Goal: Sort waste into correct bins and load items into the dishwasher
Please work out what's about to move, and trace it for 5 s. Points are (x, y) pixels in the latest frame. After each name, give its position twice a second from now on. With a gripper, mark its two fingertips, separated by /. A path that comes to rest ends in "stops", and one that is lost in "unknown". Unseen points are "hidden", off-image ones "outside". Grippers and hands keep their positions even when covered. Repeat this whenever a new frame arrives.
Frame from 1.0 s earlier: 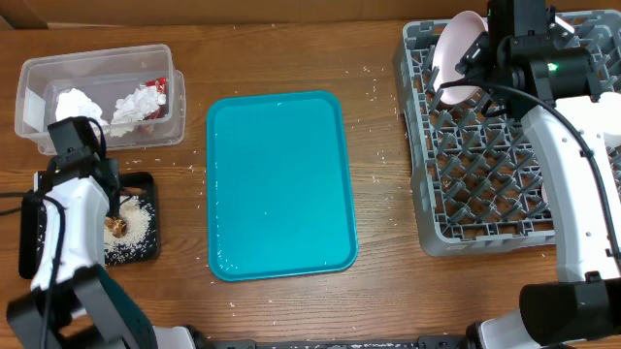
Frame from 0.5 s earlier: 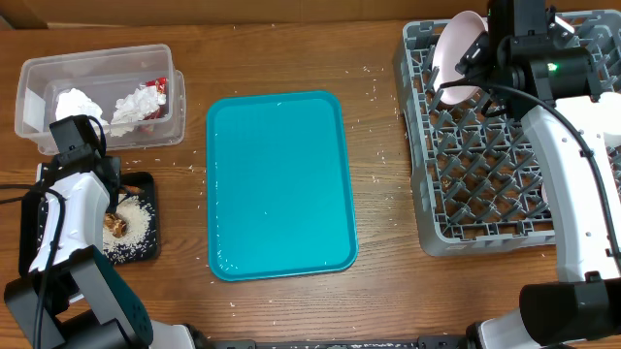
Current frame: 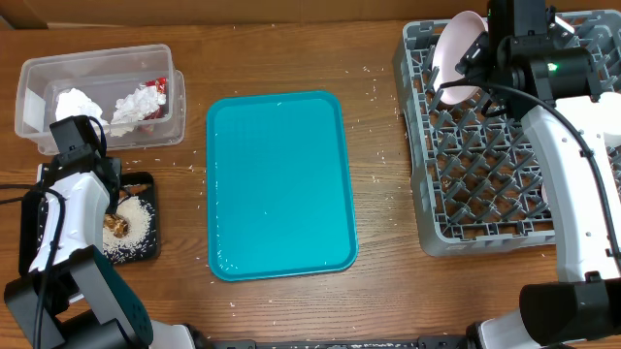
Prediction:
robot's left gripper: (101, 200)/(103, 182) (98, 186)/(106, 163) (135, 186)/(150, 168) (168, 227)/(200, 197) (171, 244)/(206, 214) (190, 193)/(237, 199) (194, 199)/(242, 210) (174, 203)/(226, 206) stops

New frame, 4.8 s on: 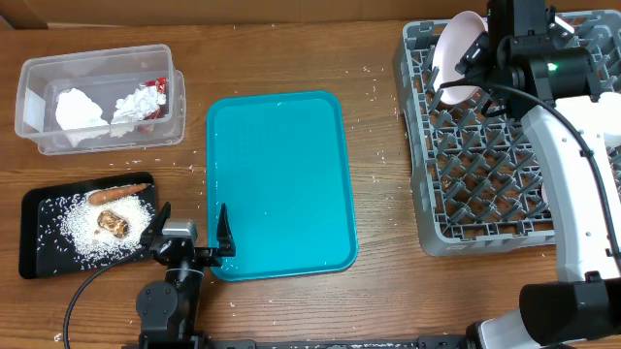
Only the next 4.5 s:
robot's right gripper: (479, 63)/(526, 94) (479, 82)/(528, 111) (495, 69)/(543, 105) (481, 139)/(522, 168) (468, 180)/(509, 195) (461, 190)/(504, 197) (443, 197)/(492, 193) stops

